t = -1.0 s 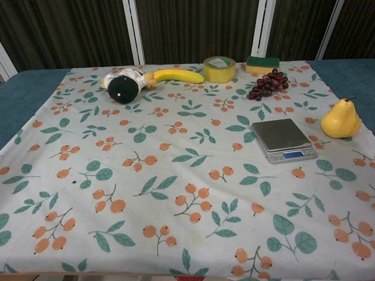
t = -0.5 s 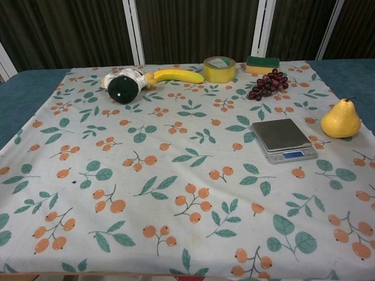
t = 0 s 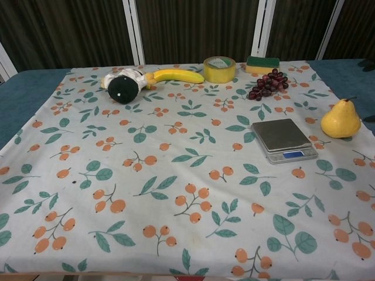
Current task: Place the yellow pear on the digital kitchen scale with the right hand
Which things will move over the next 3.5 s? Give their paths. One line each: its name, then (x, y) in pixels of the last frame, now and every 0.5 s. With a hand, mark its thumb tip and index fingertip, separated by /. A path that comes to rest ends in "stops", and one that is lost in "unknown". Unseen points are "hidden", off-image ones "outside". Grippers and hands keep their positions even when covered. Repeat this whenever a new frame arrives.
yellow pear: (340, 120) (340, 120) (340, 120) (326, 114) (304, 113) (296, 118) (295, 121) (295, 122)
five-fingered robot hand: (362, 120)/(358, 65) (344, 134)/(338, 94) (334, 134)/(336, 102) (320, 129)/(320, 100) (300, 130)/(296, 101) (311, 126)/(303, 88) (346, 112)/(335, 52) outside

